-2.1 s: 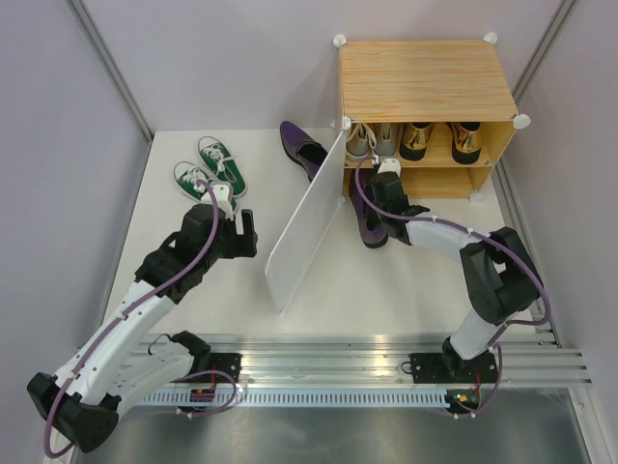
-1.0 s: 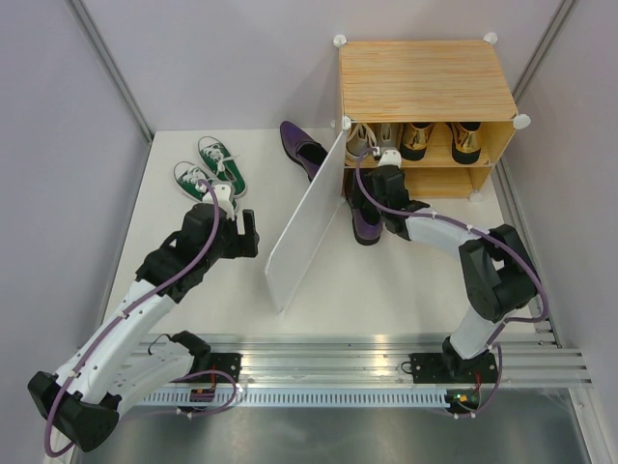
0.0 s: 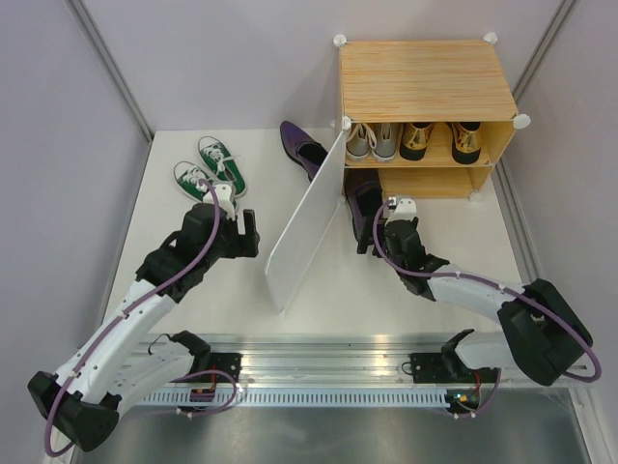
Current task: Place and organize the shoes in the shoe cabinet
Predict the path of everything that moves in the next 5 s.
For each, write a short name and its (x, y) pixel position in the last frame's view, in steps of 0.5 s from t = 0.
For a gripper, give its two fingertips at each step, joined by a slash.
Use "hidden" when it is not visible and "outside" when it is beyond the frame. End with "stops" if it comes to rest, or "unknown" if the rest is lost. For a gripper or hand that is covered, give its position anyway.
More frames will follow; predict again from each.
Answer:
purple loafer: (364, 204) (364, 201) (363, 195) (364, 188) (363, 181) (362, 177) (359, 173) stops
robot's left gripper: (225, 235)/(257, 237) (226, 235)/(258, 237) (227, 235)/(259, 238) (228, 235)/(259, 238) (229, 236)/(260, 239) (229, 236)/(260, 239) (216, 232)/(249, 232) (213, 231)/(246, 231) (210, 230)/(244, 230) (209, 230)/(244, 229) (205, 229)/(240, 228)
robot's right gripper: (359, 235)/(389, 235) (354, 238)/(382, 237) (357, 232)/(380, 231) (363, 208)/(386, 209) (358, 206)/(380, 205) (355, 198)/(376, 197) (351, 192)/(372, 192) (349, 192)/(373, 192) (348, 194)/(376, 193) (371, 212)/(400, 213) (380, 220)/(410, 223)

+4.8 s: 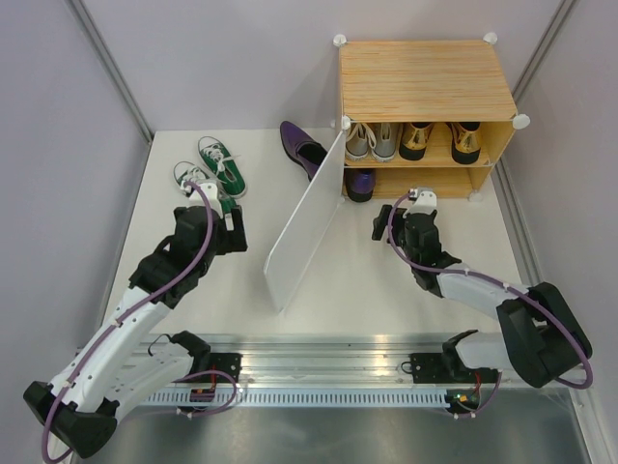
robot's right gripper: (376, 220)/(406, 222) (400, 219)/(431, 226) (432, 218)/(463, 231) (440, 227)/(471, 241) (440, 225)/(471, 237) (430, 231)/(461, 237) (426, 217)/(458, 223) stops

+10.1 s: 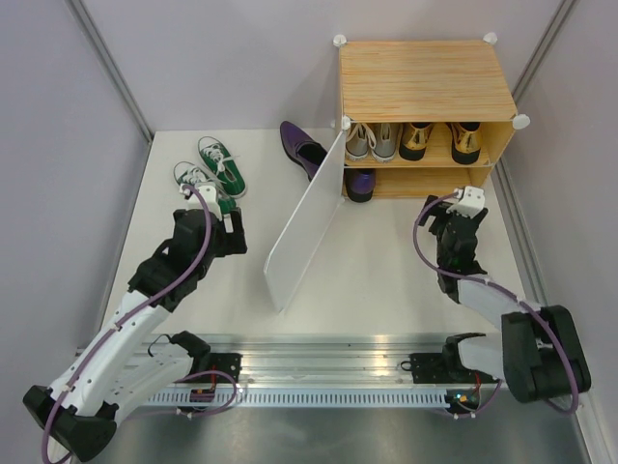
robot's left gripper: (207, 231)/(241, 230) (207, 231)/(241, 230) (207, 231)/(241, 230) (208, 231)/(242, 230) (208, 232)/(242, 230) (208, 231)/(242, 230) (201, 231)/(236, 228) (196, 230)/(232, 227) (201, 198)/(236, 190) (247, 164)/(275, 155) (279, 161)/(301, 150)
robot's right gripper: (427, 203)/(460, 210) (384, 209)/(402, 210) (365, 195)/(374, 195) (360, 188)/(367, 188) (361, 191)/(369, 192) (389, 195)/(413, 198) (437, 217)/(466, 227) (437, 217)/(467, 227) (434, 212)/(462, 223) (424, 206)/(450, 216) (422, 203)/(451, 211)

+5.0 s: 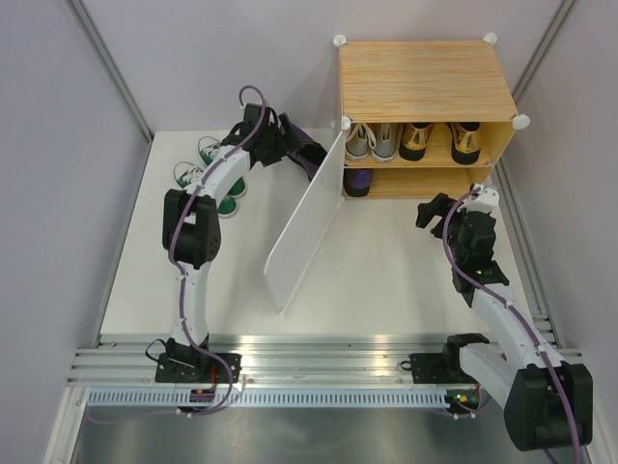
purple loafer: (305, 154) (306, 154) (307, 156) (283, 184) (266, 183) (278, 166) (305, 183) (358, 261) (376, 277) (382, 271) (385, 267)
robot's left gripper: (282, 158)/(303, 147) (299, 167)/(311, 159) (301, 167)/(301, 167) (273, 193)/(273, 193) (244, 184)/(244, 184) (206, 143)/(206, 143) (336, 205)/(336, 205) (362, 277)/(362, 277) (371, 270)/(371, 270) (367, 247)/(393, 249) (274, 172)/(308, 177)
robot's right gripper: (421, 205)/(450, 213) (416, 205)/(445, 212) (412, 205)/(440, 211) (410, 204)/(437, 208) (409, 208)/(435, 210) (442, 189)/(472, 196) (508, 178)/(539, 195) (510, 195)/(541, 214) (464, 206)/(495, 219) (454, 213)/(483, 228) (421, 246)/(447, 259)

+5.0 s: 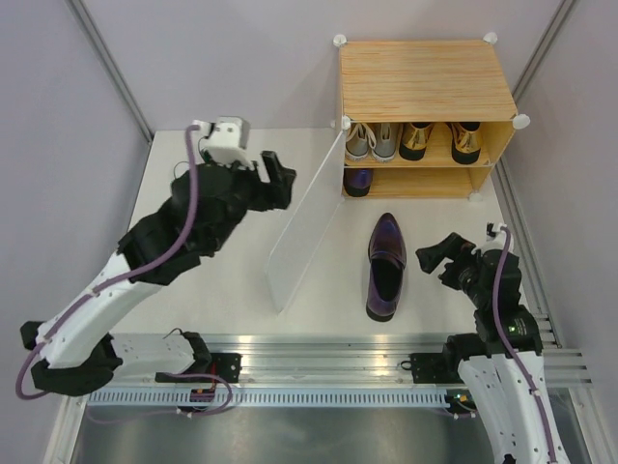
purple loafer: (385, 267) (385, 267) (385, 267) (385, 267) (385, 267) (385, 265) (386, 261) (390, 258) (395, 253) (398, 231) (397, 209)
robot's left gripper: (261, 168)/(295, 172) (211, 200)/(246, 198) (199, 209)/(234, 205) (200, 211)/(235, 207) (203, 211)/(238, 208) (206, 212)/(240, 209) (208, 212)/(242, 210) (210, 212)/(244, 211) (210, 212)/(244, 211) stops
robot's right gripper: (418, 251)/(444, 263) (405, 264)/(430, 277) (372, 273)/(401, 280) (364, 289)/(398, 293) (368, 292)/(401, 297) (366, 288)/(397, 295) (366, 285)/(395, 288) (375, 281)/(402, 284) (384, 276)/(411, 280) (394, 254)/(421, 259) (390, 224)/(416, 228)

